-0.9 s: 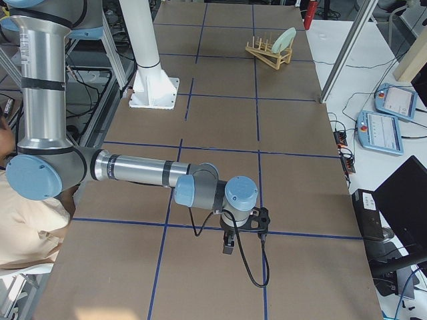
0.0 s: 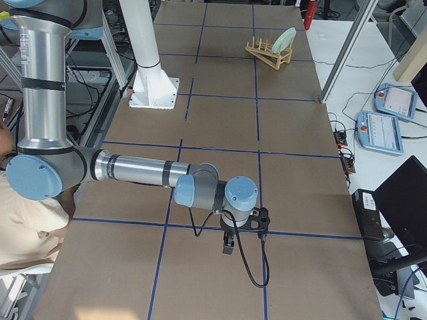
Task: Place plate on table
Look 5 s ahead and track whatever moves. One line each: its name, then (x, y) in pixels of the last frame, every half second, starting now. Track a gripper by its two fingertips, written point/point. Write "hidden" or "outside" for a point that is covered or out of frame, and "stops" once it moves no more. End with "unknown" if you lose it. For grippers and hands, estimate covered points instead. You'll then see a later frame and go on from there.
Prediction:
pale green plate: (284, 41) (284, 41) (284, 41) (284, 41) (284, 41) (284, 41) (284, 41) (284, 41) (284, 39) (284, 27) (278, 25)
robot's left gripper: outside outside (271, 10)/(273, 11) (278, 19)/(285, 15) (282, 31)/(293, 22) (281, 39)/(290, 31) (284, 37)/(291, 32) (287, 35)/(291, 33) (292, 26)/(293, 26) (294, 10)/(294, 10) (280, 22)/(280, 22)

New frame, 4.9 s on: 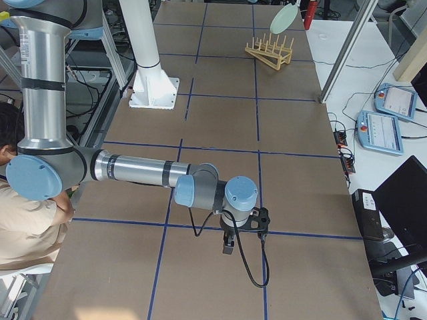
pale green plate: (284, 19) (260, 40) (242, 56) (231, 63) (228, 67) (226, 71) stops
robot's left gripper: (286, 14)/(286, 14) (264, 45)/(264, 45) (243, 65)/(243, 65) (232, 76)/(232, 76) (229, 78)/(230, 82) (235, 60)/(238, 71) (256, 22)/(255, 31) outside outside stops

